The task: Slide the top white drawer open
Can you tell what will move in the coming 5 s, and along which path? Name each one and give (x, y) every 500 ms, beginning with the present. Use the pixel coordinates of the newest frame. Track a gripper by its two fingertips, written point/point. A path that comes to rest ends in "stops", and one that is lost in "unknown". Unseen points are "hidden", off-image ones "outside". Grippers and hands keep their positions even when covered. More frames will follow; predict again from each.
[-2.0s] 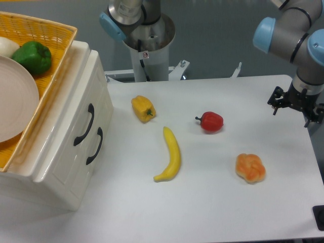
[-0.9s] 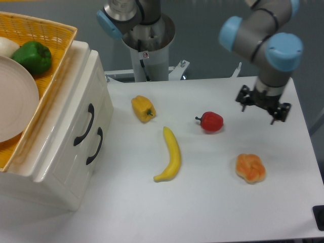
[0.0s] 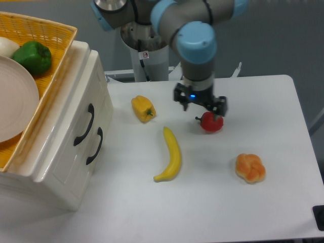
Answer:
top white drawer: (39, 115) (39, 115) (39, 115) (39, 115) (39, 115) (39, 115) (39, 115) (39, 115) (42, 116) (43, 116) (47, 117)
gripper: (213, 117)/(186, 109) (175, 121)/(148, 112) (145, 123)/(117, 112) (133, 126)/(104, 114) (120, 132)/(91, 120) (116, 133)/(88, 121) (117, 134)/(89, 122) (118, 135)/(90, 124) (121, 136)/(93, 124) (121, 136)/(93, 124) (126, 138)/(98, 127)

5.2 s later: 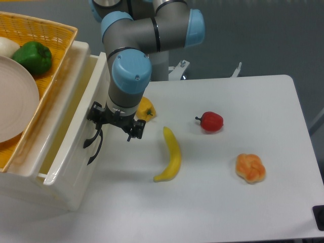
top white drawer: (48, 118) (55, 120) (60, 121) (67, 123) (77, 124) (85, 125) (91, 127) (97, 129) (100, 130) stops
gripper: (128, 138)/(100, 127) (137, 139)/(108, 129) (141, 141)/(112, 131) (149, 142)/(119, 132) (160, 142)/(131, 133) (168, 145)/(139, 136) (175, 147)/(145, 139) (182, 146)/(153, 139) (183, 147)/(154, 140) (184, 148)/(155, 141) (181, 149)/(152, 141)

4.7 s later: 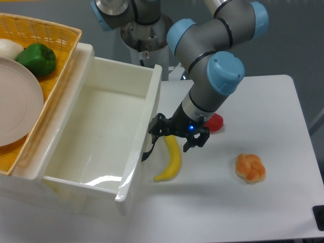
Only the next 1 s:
gripper: (183, 149)/(154, 141) (183, 149)/(155, 141) (215, 150)/(184, 144)

